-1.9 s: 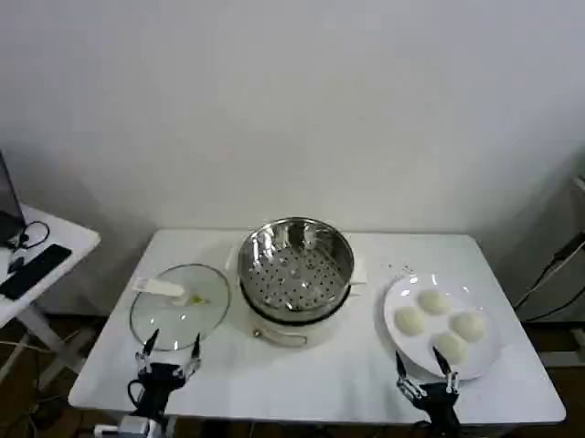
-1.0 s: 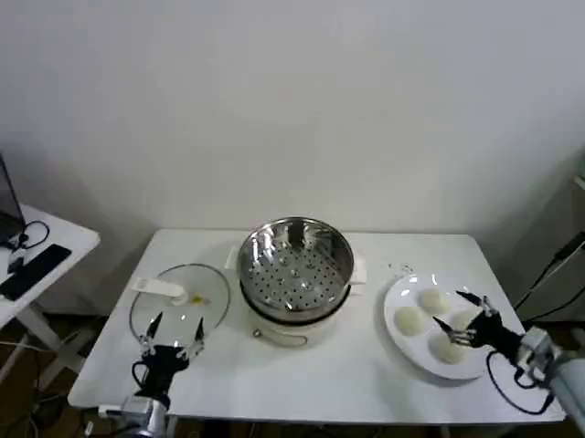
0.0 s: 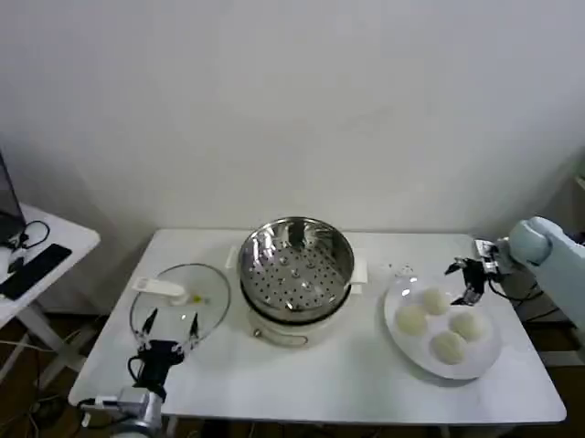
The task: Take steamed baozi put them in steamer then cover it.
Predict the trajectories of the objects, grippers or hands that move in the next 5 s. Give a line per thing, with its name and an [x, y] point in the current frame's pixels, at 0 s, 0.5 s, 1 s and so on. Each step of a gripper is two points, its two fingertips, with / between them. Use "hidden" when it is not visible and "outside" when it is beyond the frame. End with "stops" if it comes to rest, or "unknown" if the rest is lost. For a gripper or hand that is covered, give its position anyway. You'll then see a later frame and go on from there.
white baozi: [434, 301] [434, 301] [434, 299] [434, 297] [433, 295] [401, 245] [359, 217] [309, 229] [299, 245] [301, 250] [301, 250]
right gripper: [451, 304]/[444, 274] [443, 308]/[435, 280] [441, 308]/[434, 280] [439, 307]/[433, 280] [437, 306]/[431, 280] [405, 257]/[396, 232] [366, 229]/[349, 206] [324, 235]/[295, 220] [313, 249]/[286, 236] [315, 253]/[287, 241] [326, 241]/[290, 225]

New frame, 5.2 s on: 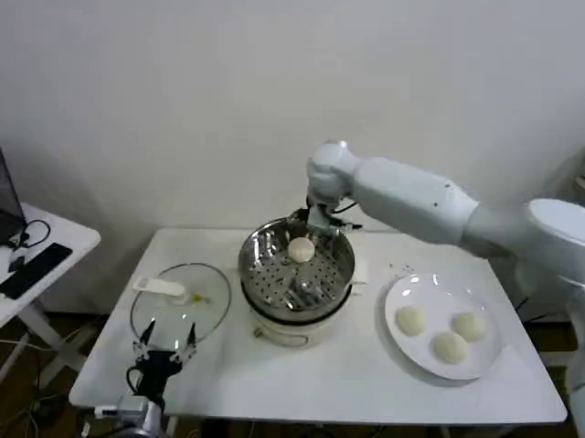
white baozi: [409, 320] [409, 320] [409, 320] [409, 320] [409, 320] [409, 320] [409, 318] [416, 292] [399, 233] [331, 215] [286, 239]
right gripper: [331, 236]/[291, 218] [380, 248]/[355, 222] [422, 290]/[407, 258] [424, 325]/[413, 293] [419, 332]/[408, 301] [416, 336]/[405, 306] [413, 332]/[405, 306] [416, 306]/[409, 278] [399, 245]/[393, 219] [332, 228]/[327, 202] [288, 252]/[283, 226]

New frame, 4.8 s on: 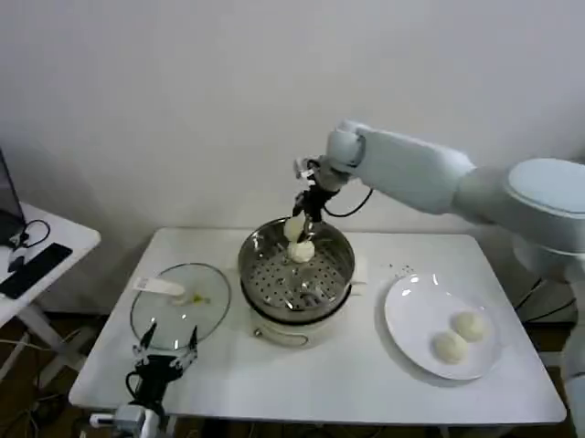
white baozi: [296, 229] [271, 255] [265, 265] [267, 268] stops
right gripper: [299, 242]/[293, 215] [271, 268]/[267, 241] [267, 278]/[262, 251] [270, 282]/[264, 254] [273, 284]/[265, 251] [292, 280]/[284, 247] [361, 301]/[350, 268] [431, 322]/[416, 288] [440, 338]/[426, 305] [450, 354]/[436, 321] [452, 354]/[437, 322]

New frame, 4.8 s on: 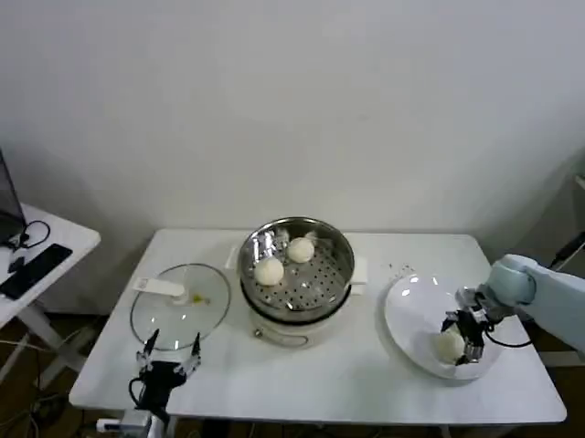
white baozi: [449, 347] [439, 323] [428, 299] [398, 270] [355, 250] [321, 275] [305, 288] [300, 293] stops
left gripper: [158, 328]/[199, 332] [160, 328]/[200, 332] [161, 327]/[202, 331] [162, 327]/[202, 332] [163, 328]/[203, 332] [165, 328]/[205, 333] [168, 328]/[207, 333] [171, 327]/[210, 332] [173, 327]/[212, 331] [174, 326]/[213, 331] [173, 322]/[212, 326]
right gripper: [456, 364]/[441, 331] [445, 339]/[431, 308] [434, 314]/[420, 285] [407, 281]/[387, 258] [370, 256]/[341, 240] [335, 280]/[306, 266] [320, 293]/[290, 280] [316, 299]/[285, 286] [317, 301]/[281, 287] [326, 292]/[282, 276] [354, 281]/[316, 261]

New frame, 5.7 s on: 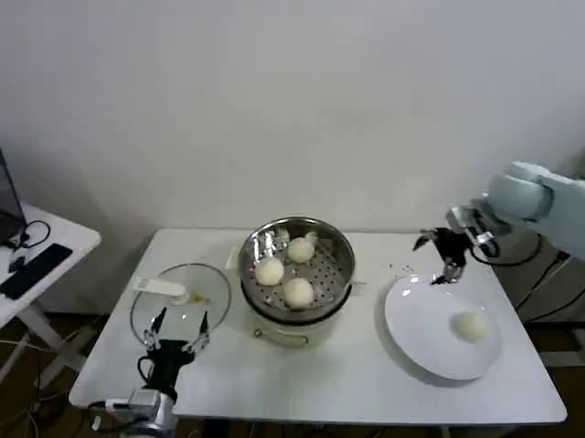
white baozi: [469, 326] [469, 326] [469, 326] [469, 326] [469, 325] [464, 318] [443, 283] [388, 231] [348, 244] [317, 256] [322, 263]
left gripper: [165, 307]/[207, 310] [161, 310]/[202, 312] [157, 312]/[198, 314] [156, 314]/[197, 316] [156, 317]/[197, 318] [157, 317]/[197, 318] [160, 316]/[202, 316] [163, 310]/[204, 311] stops
right gripper: [431, 284]/[413, 250] [461, 314]/[446, 281] [485, 339]/[471, 306] [481, 341]/[467, 309] [477, 341]/[465, 310] [468, 331]/[461, 305] [443, 296]/[441, 271] [389, 244]/[389, 218] [351, 257]/[350, 230] [321, 269]/[319, 241] [325, 276]/[324, 248]

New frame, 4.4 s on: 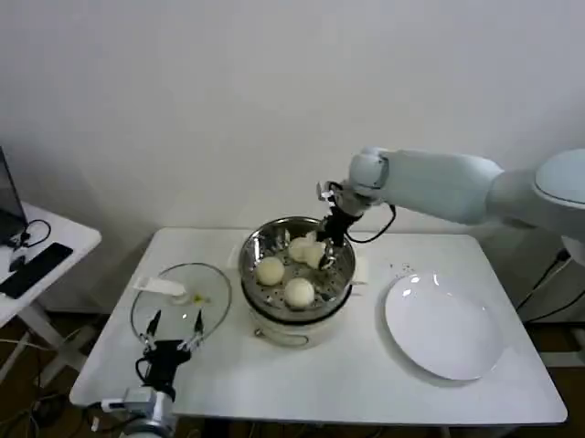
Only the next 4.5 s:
white baozi: [316, 255] [321, 261] [325, 266] [328, 268] stops
right gripper: [320, 267]/[318, 240] [325, 274]/[323, 247] [329, 279]/[327, 251] [331, 279]/[327, 250] [331, 268]/[324, 240] [335, 247]/[329, 220] [339, 244]/[342, 213] [349, 246]/[361, 214] [378, 265]/[400, 244] [407, 285]/[439, 274]

